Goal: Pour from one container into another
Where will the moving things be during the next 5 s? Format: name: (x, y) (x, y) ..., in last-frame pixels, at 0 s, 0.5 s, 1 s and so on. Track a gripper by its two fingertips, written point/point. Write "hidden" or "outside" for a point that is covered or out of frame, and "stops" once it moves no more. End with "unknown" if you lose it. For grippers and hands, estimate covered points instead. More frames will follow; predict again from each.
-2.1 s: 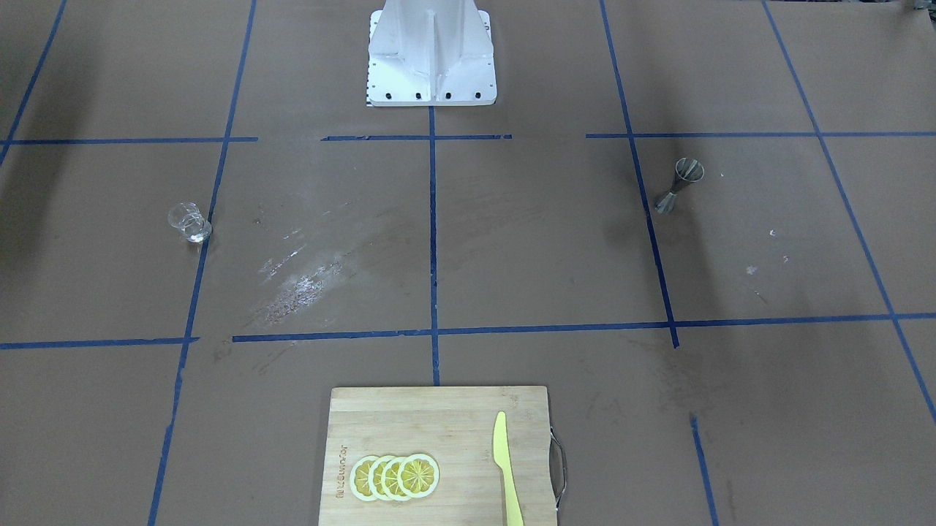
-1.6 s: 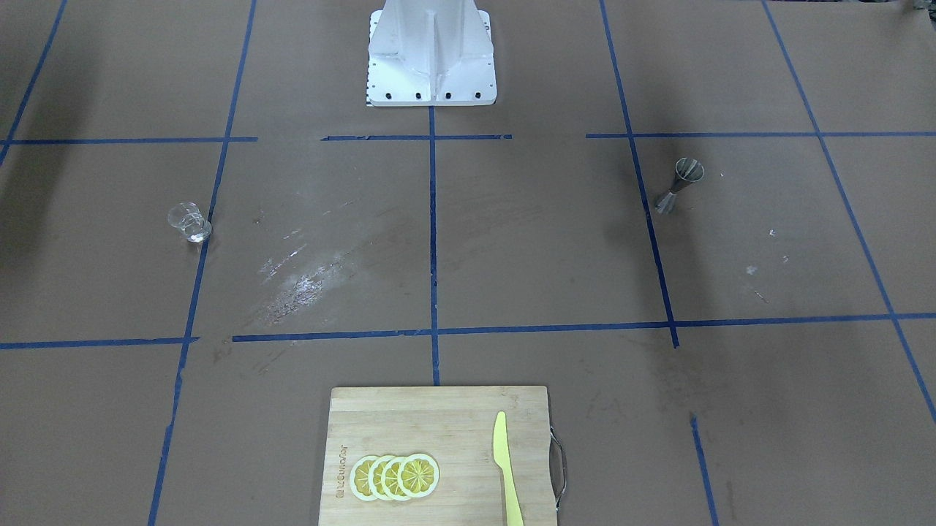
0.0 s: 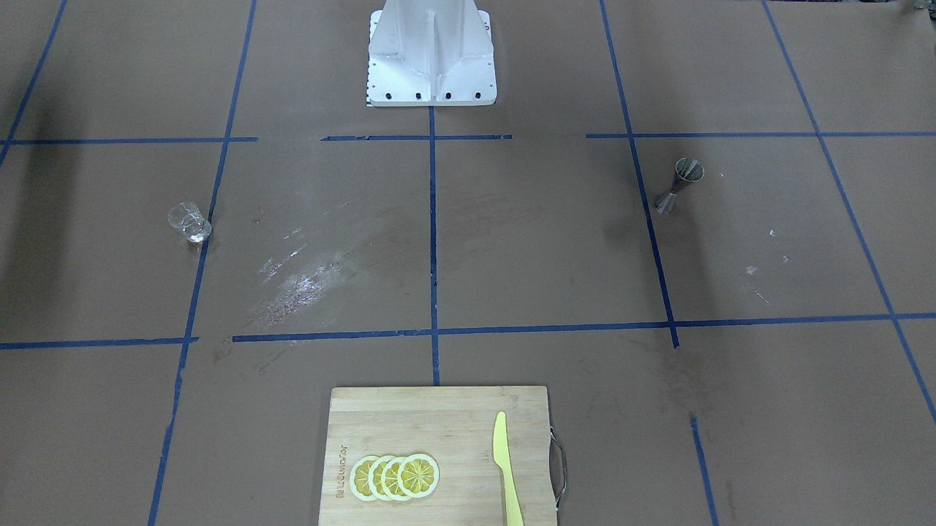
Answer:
robot's left gripper: outside (902, 214)/(833, 181) (816, 195)/(757, 168) (747, 189)/(694, 168) (721, 180)/(671, 164) (707, 181)/(659, 168) (698, 188)/(652, 176) (688, 192)/(657, 184) stops

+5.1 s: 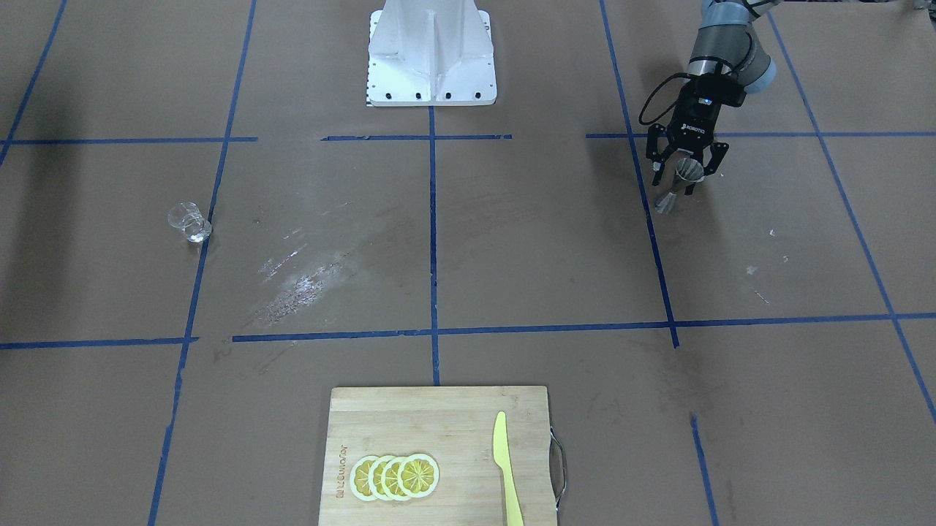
steel double-cone jigger: (679, 184) (679, 184) (673, 182) (655, 177) (636, 171) (607, 168) (528, 177) (463, 186) (452, 194) stops
robot's left gripper: (687, 196)/(656, 187) (692, 200)/(662, 192) (679, 200)/(666, 196) (682, 195)/(671, 191) (673, 191)/(662, 186) (603, 181)/(595, 173) (503, 179)/(500, 169) (456, 204)/(453, 193) (446, 211)/(443, 200) stops
robot's right gripper: outside outside outside outside outside outside outside outside (79, 192)/(8, 205) (152, 207)/(87, 213) (185, 204)/(123, 204)

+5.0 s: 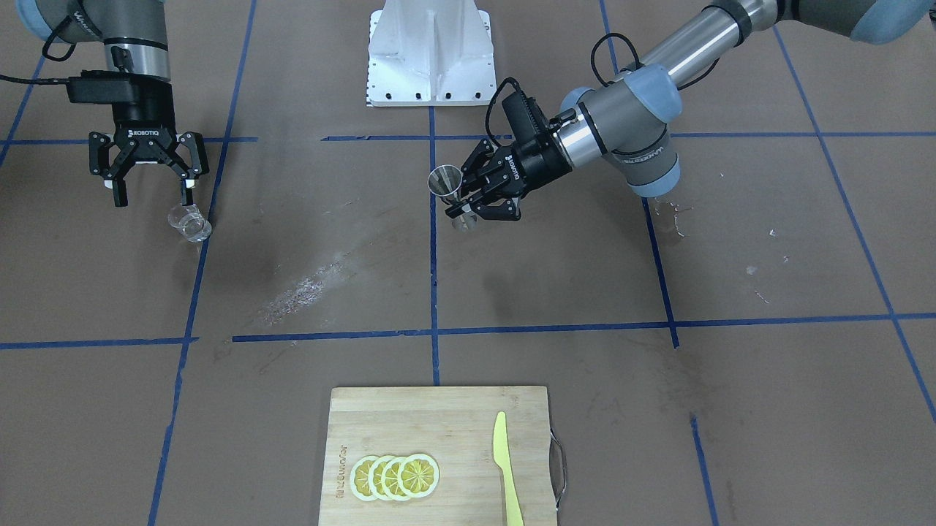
small clear glass cup: (190, 222) (190, 222) (190, 222) (190, 222) (190, 222) (190, 222) (190, 222) (187, 219) (184, 216) (218, 209) (288, 196)
robot's right gripper: (183, 204)/(121, 205) (197, 202)/(137, 201) (200, 204)/(143, 202) (208, 210)/(154, 209) (214, 223)/(161, 221) (204, 230)/(168, 228) (200, 231)/(171, 229) (203, 228)/(172, 227) (203, 222)/(170, 224) (222, 221)/(187, 223) (307, 207)/(272, 210)

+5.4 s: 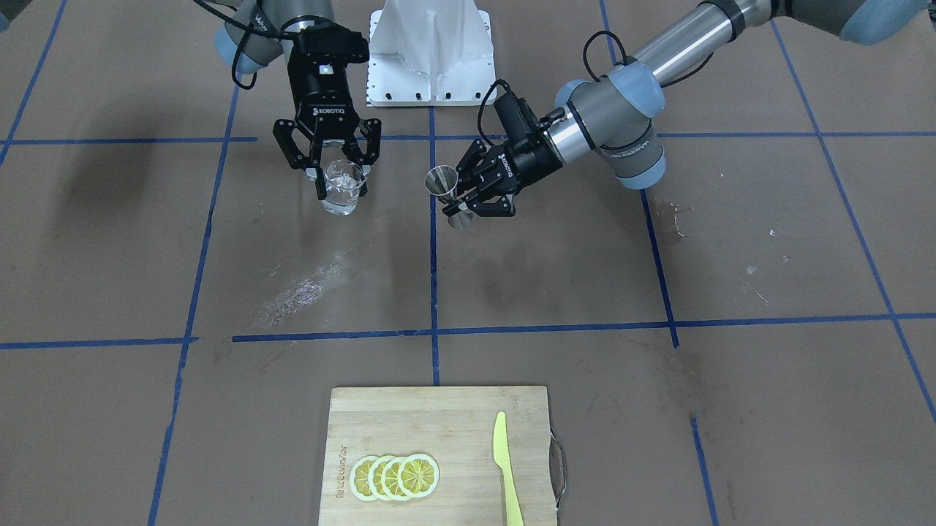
small clear glass cup: (341, 187) (358, 176) (375, 164) (390, 155) (393, 155) (396, 155) (398, 154) (400, 153) stops
robot's right gripper: (359, 192)/(324, 194) (384, 172)/(351, 172) (392, 166)/(362, 165) (402, 162)/(375, 160) (406, 161)/(381, 158) (412, 161)/(388, 156) (411, 160)/(393, 152) (411, 160)/(397, 149) stops

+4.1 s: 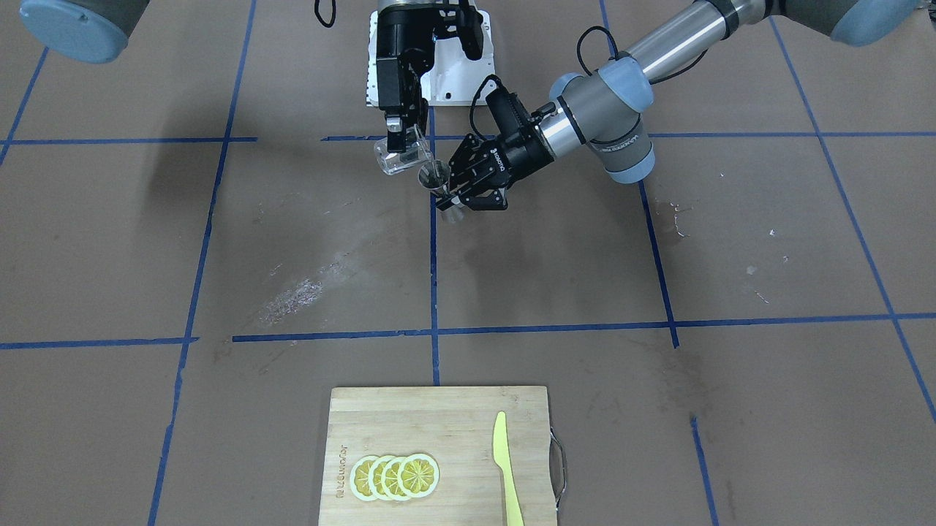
steel double-cone jigger: (442, 190) (442, 190) (442, 190) (442, 190) (442, 189) (443, 189) (471, 183) (502, 177) (578, 176) (679, 177) (720, 183)
small clear glass cup: (402, 152) (404, 151) (405, 150) (407, 150) (407, 155) (408, 160) (358, 176) (302, 193) (264, 200) (235, 201) (226, 201)
robot's left gripper: (438, 207)/(434, 197) (438, 207)/(434, 197) (438, 207)/(434, 197) (439, 207)/(435, 197) (438, 206)/(435, 196) (439, 205)/(436, 195) (445, 204)/(441, 194) (474, 197)/(469, 186) (574, 188)/(567, 177) (678, 188)/(669, 179) (727, 206)/(716, 199)
robot's right gripper: (408, 159)/(398, 148) (407, 159)/(399, 147) (407, 159)/(399, 147) (412, 156)/(403, 144) (425, 150)/(410, 139) (425, 163)/(397, 160) (384, 179)/(349, 184) (331, 195)/(295, 201) (263, 203)/(226, 210) (246, 205)/(208, 211) (246, 204)/(208, 210)

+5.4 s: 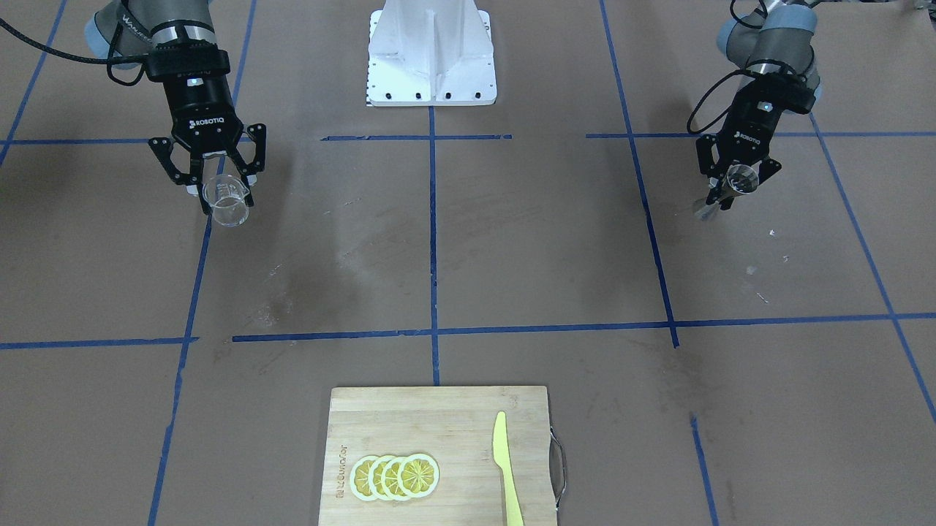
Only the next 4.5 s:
steel double-cone jigger: (728, 190) (717, 196) (705, 203) (698, 204) (693, 203) (688, 202) (682, 201) stops
robot's left gripper: (723, 210)/(711, 205) (717, 212)/(706, 209) (703, 219)/(691, 216) (696, 224)/(685, 222) (688, 222)/(678, 219) (684, 220)/(673, 217) (681, 218)/(669, 216) (676, 220)/(662, 216) (684, 220)/(657, 213) (707, 213)/(659, 203)

